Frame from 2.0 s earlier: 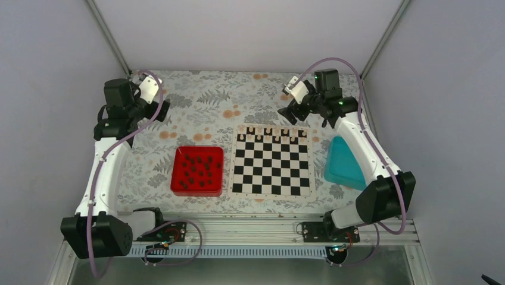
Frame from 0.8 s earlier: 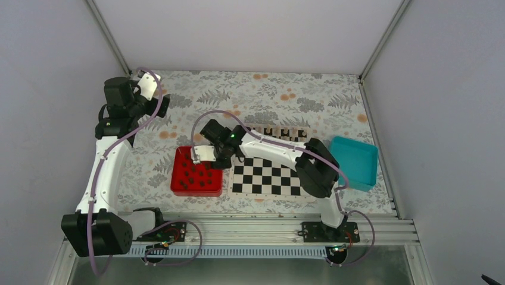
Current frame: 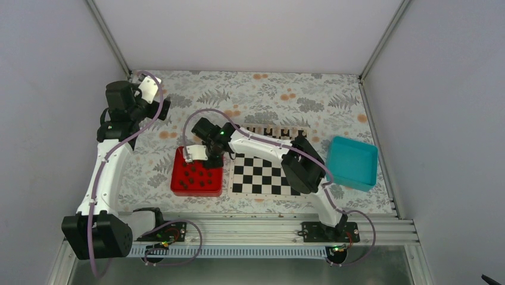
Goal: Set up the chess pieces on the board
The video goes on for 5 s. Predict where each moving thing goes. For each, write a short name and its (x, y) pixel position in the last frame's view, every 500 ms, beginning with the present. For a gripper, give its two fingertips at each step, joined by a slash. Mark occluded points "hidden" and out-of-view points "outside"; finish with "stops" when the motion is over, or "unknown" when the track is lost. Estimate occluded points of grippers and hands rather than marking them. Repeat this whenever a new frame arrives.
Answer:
dark chess piece: (207, 166) (207, 166) hidden hidden (267, 181) (267, 184) (267, 187) stops
robot's right gripper: (205, 167)/(204, 159) (205, 166)/(205, 163) (206, 160)/(205, 157) (254, 147)/(255, 144) (267, 175)/(268, 173) (266, 182)/(267, 179) (267, 184)/(267, 182) (266, 185)/(266, 182) (265, 185)/(265, 182) (264, 186)/(264, 184) (267, 190)/(267, 183)

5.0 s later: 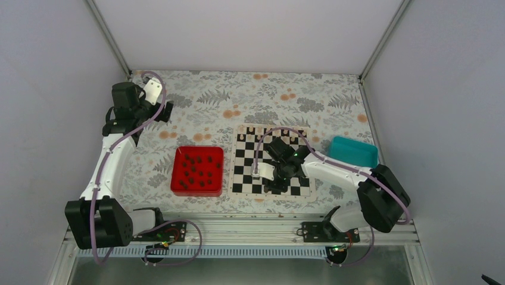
dark chess piece: (199, 160) (199, 160) (199, 160) (199, 160) (199, 160) hidden hidden hidden hidden hidden (276, 190)
robot's left gripper: (147, 90)/(172, 102) (148, 91)/(173, 102) (150, 92)/(174, 104) (151, 95)/(175, 106) (152, 96)/(175, 108) (152, 97)/(175, 108) (151, 97)/(175, 109) (151, 99)/(174, 111) stops
robot's right gripper: (267, 190)/(267, 183) (262, 179)/(263, 166) (215, 154)/(216, 146) (202, 158)/(203, 149) (198, 159)/(198, 150) (198, 159)/(198, 157) (203, 147)/(203, 145) (262, 163)/(263, 160) (277, 176)/(277, 174) (279, 187)/(279, 184) (277, 189)/(277, 186)

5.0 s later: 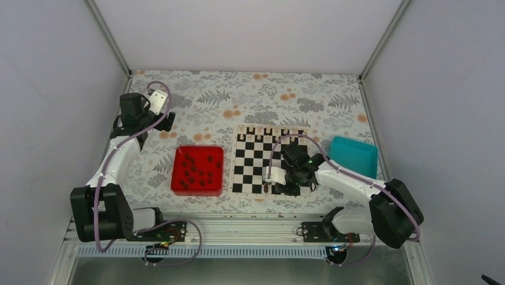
robot's right gripper: (277, 189)/(277, 187) (276, 190)/(277, 187) (278, 192)/(279, 182) (255, 155)/(256, 143) (209, 162)/(209, 153) (197, 163)/(197, 155) (192, 167)/(192, 161) (194, 172)/(193, 167) (194, 169)/(194, 168) (219, 147)/(219, 145) (245, 179)/(245, 177)

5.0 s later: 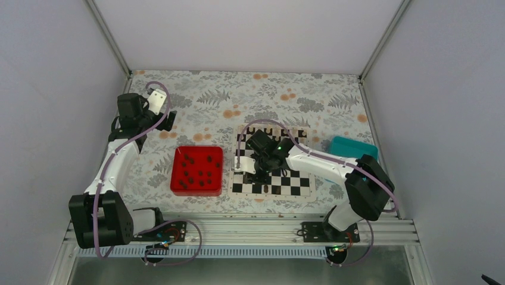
robot's right gripper: (246, 181)/(246, 179) (247, 184)/(247, 182) (247, 186)/(247, 185) (245, 187)/(245, 185) (246, 187)/(246, 186) (248, 190)/(247, 183) (221, 166)/(221, 158) (204, 161)/(204, 154) (206, 156)/(207, 149) (209, 160)/(210, 154) (210, 161)/(210, 158)

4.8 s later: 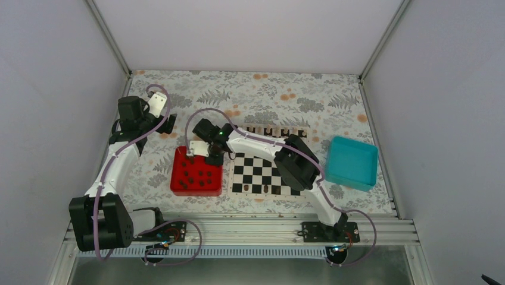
robot's right gripper: (209, 161)/(210, 156) (209, 161)/(209, 158) (213, 149)/(214, 146) (264, 159)/(265, 156) (259, 171)/(260, 168) (255, 178)/(255, 175) (255, 184)/(255, 182) (256, 187)/(256, 185) stops

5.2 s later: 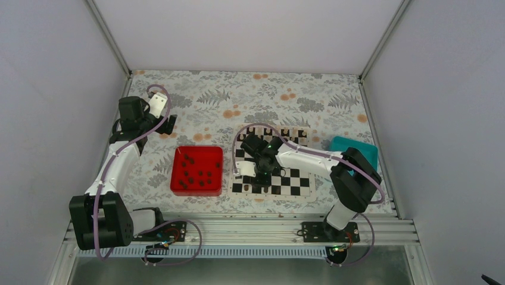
dark chess piece: (192, 161) (192, 161) (192, 161) (192, 161) (192, 161) (192, 161) hidden hidden hidden (237, 183) (237, 186)
robot's right gripper: (254, 186)/(254, 180) (230, 163)/(230, 155) (201, 155)/(201, 148) (190, 158)/(191, 150) (189, 162)/(190, 153) (190, 164)/(191, 157) (192, 162)/(192, 160) (206, 151)/(206, 148) (233, 178)/(233, 175) (235, 184)/(235, 182) (235, 187)/(235, 184)

